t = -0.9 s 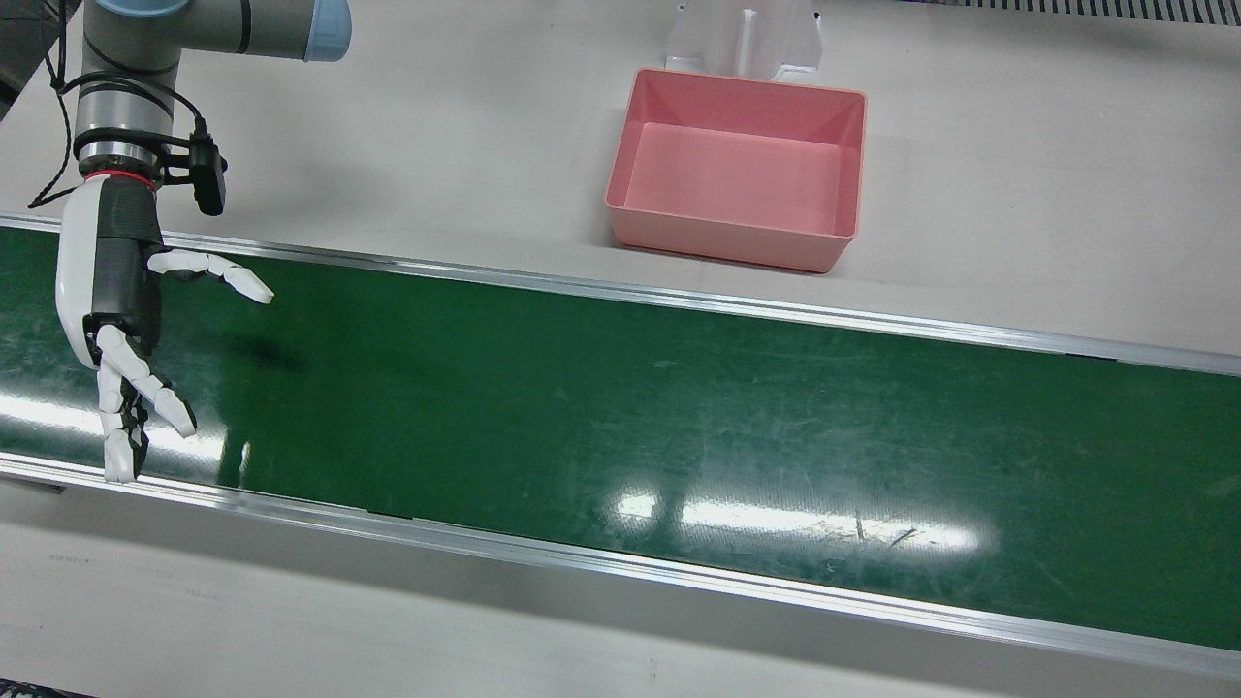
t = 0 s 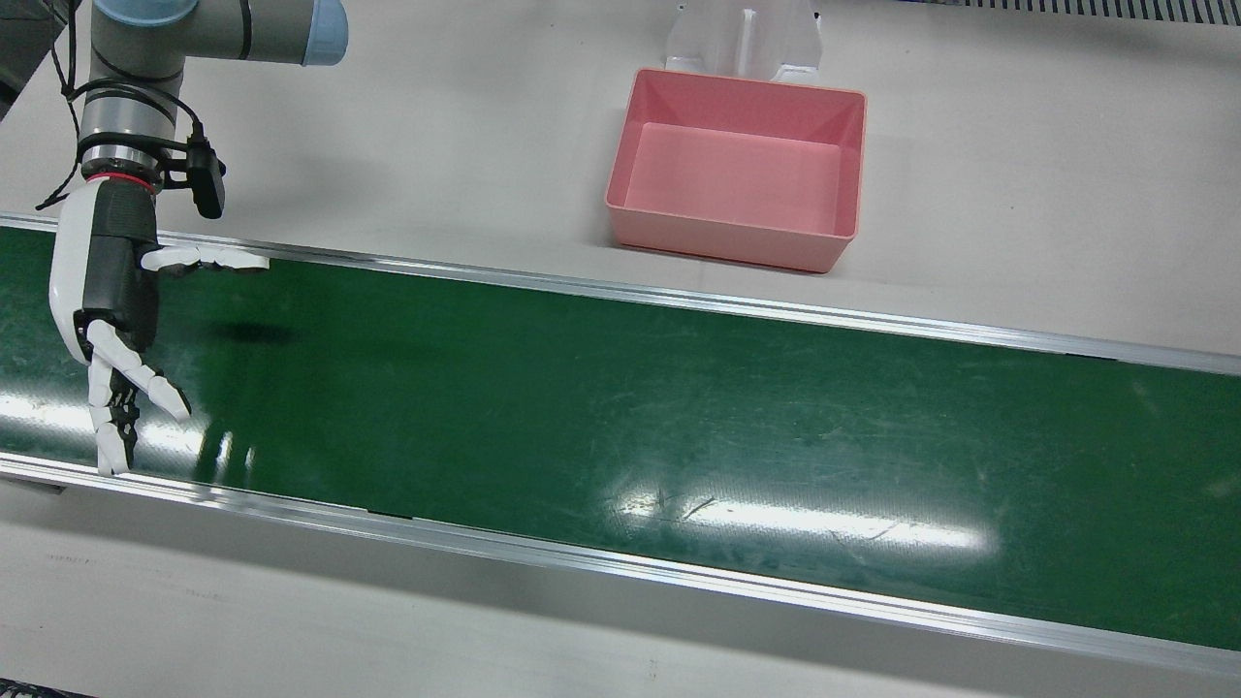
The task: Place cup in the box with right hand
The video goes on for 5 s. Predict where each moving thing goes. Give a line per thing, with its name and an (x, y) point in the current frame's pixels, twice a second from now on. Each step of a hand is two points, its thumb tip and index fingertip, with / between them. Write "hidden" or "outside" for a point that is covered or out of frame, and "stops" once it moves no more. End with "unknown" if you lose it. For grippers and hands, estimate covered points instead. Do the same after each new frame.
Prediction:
blue plastic cup: hidden hidden hidden (1140, 473) (985, 453) (840, 433) (706, 414) (580, 396) (474, 381) (360, 366) (271, 349)
five-fingered robot hand: (266, 264)/(186, 415) (267, 270)/(187, 423) (268, 276)/(189, 431) (270, 280)/(191, 438) (276, 271)/(198, 438) (287, 269)/(211, 438) (304, 275)/(230, 438) (318, 286)/(249, 439) (328, 306)/(265, 440) (341, 310)/(279, 439) (338, 314)/(288, 424)

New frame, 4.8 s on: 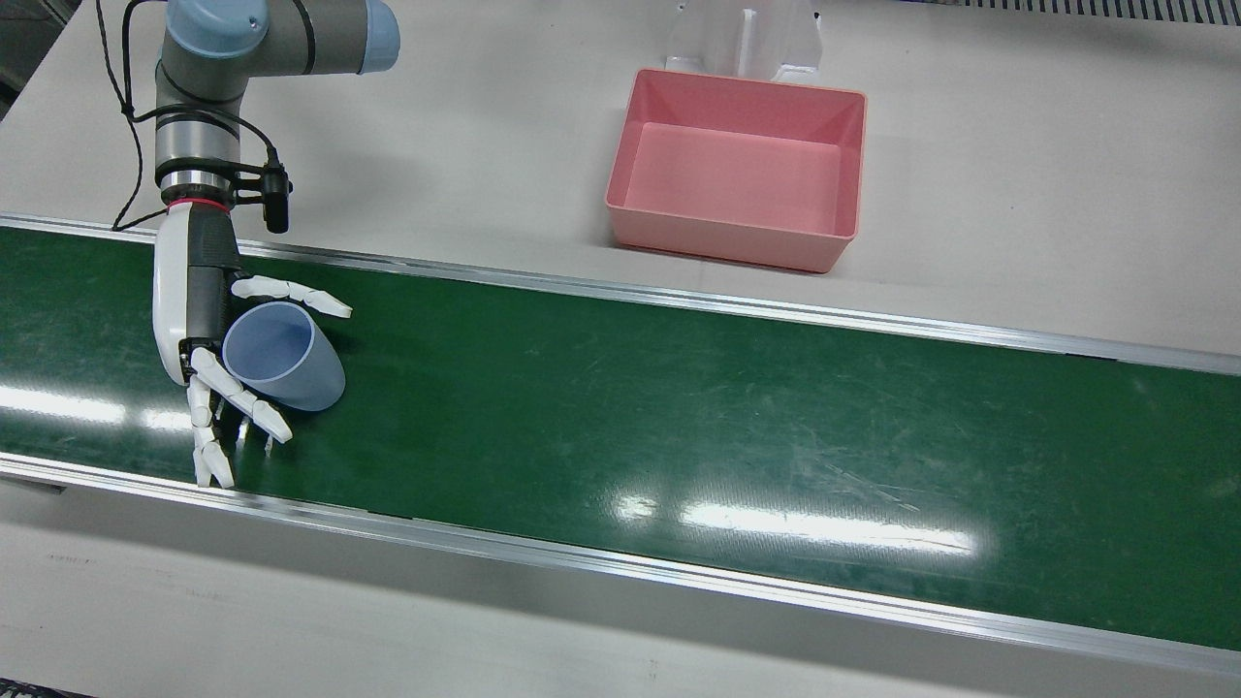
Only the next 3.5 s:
blue plastic cup: (283, 357) (247, 334) (372, 236) (521, 128) (669, 19) (714, 33) (738, 104) (758, 186)
five-fingered robot hand: (349, 312)/(289, 438) (316, 319)/(285, 395) (423, 225)/(418, 292) (550, 117)/(570, 181) (676, 9)/(721, 70) (709, 6)/(773, 80) (679, 17)/(724, 102) (637, 31)/(654, 124)

